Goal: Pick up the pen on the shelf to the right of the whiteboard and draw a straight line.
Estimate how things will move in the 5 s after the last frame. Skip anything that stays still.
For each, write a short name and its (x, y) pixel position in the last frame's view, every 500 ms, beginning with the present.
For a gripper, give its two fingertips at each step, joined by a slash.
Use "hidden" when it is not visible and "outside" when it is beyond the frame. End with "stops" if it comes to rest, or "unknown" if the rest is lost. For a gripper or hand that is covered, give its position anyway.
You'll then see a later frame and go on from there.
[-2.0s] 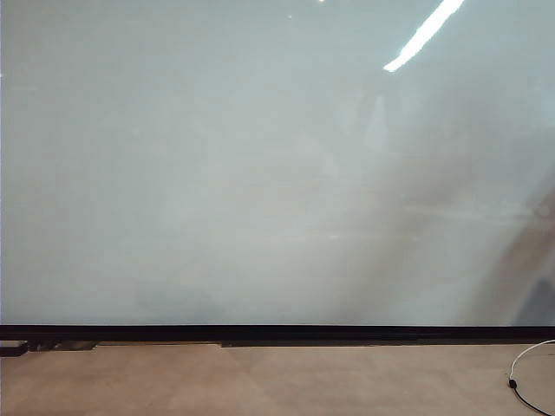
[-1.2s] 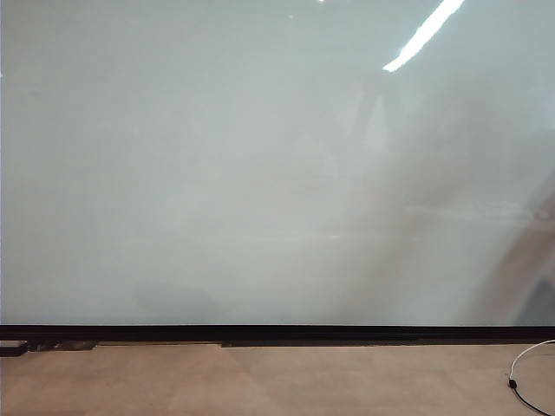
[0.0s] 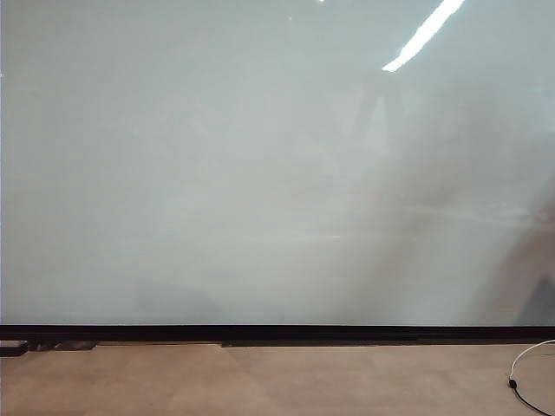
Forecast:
white marker pen: hidden hidden hidden hidden hidden hidden hidden (451, 153) (275, 167) (223, 160) (223, 163)
robot's right gripper: outside outside outside outside outside outside outside (456, 144)/(463, 144) (268, 166)/(274, 167) (211, 152)/(217, 154) (235, 162)/(240, 163)

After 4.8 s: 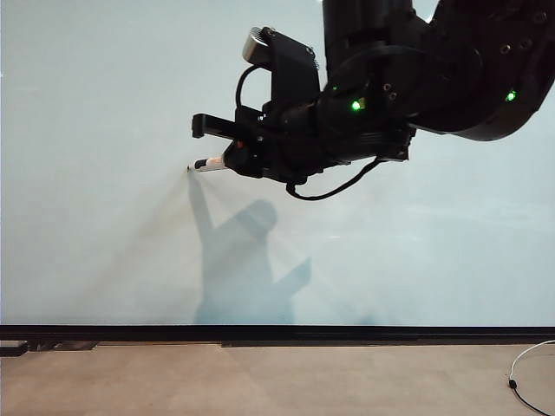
white marker pen: (220, 163) (232, 166) (257, 172) (289, 173) (348, 167) (409, 164) (445, 152) hidden hidden hidden hidden
robot's right gripper: (225, 160)/(231, 161) (242, 163)/(247, 164) (274, 171)/(279, 172) (301, 173)/(306, 173) (360, 163)/(365, 163) (422, 160)/(428, 160) (456, 139)/(463, 139) (539, 78)/(546, 78) outside outside outside

